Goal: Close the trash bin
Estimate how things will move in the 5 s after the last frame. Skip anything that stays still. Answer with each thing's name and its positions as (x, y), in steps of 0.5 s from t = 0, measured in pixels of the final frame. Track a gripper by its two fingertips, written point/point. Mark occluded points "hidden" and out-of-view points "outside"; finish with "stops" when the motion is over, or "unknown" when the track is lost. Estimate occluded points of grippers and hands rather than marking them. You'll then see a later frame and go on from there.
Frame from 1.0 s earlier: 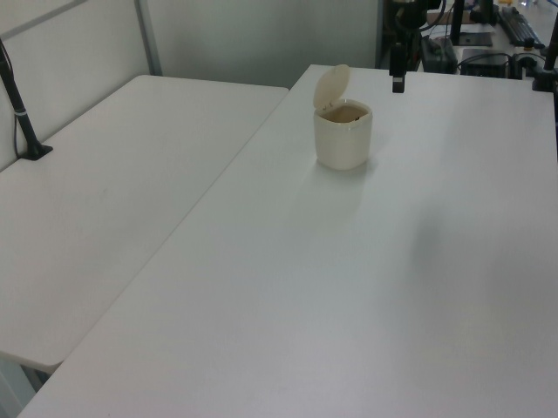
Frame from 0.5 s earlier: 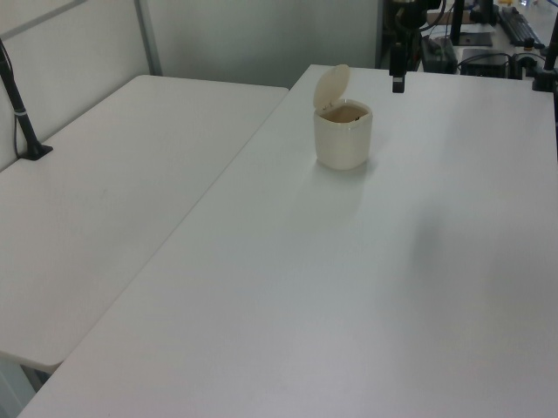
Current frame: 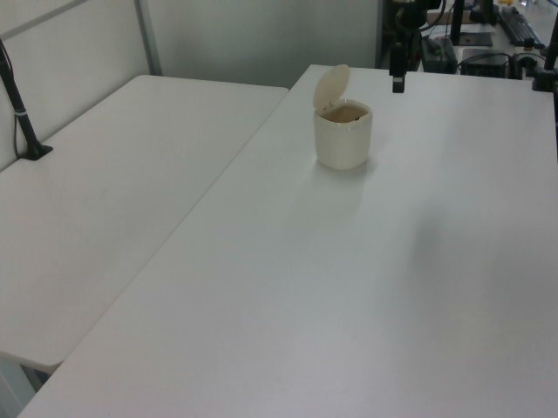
gripper: (407, 71)/(399, 91) (407, 71)/(399, 91) (405, 78)/(401, 92) (403, 86)/(402, 91) (403, 88)/(403, 89) (403, 89)/(402, 90) (399, 87)/(399, 88) (376, 77)/(375, 78) (339, 56)/(337, 57) (322, 53)/(320, 53) (326, 67)/(325, 68)

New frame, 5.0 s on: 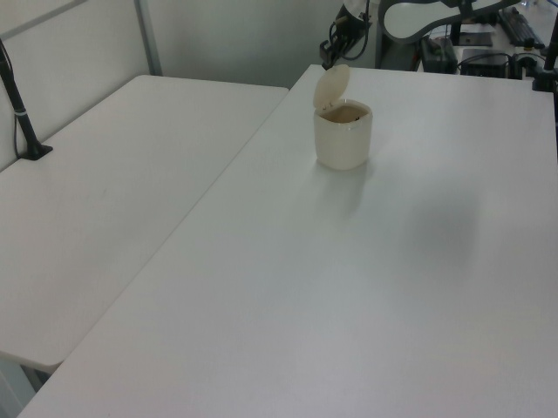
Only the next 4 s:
cream trash bin lid: (331, 88) (338, 99) (341, 106) (342, 110) stops
gripper: (326, 67)/(324, 67) (340, 90)/(340, 90) (347, 102)/(346, 102) (353, 114)/(353, 114) (353, 115)/(353, 115) (352, 115)/(352, 115) (354, 91)/(353, 92) (385, 81)/(381, 85) (400, 70)/(387, 87)

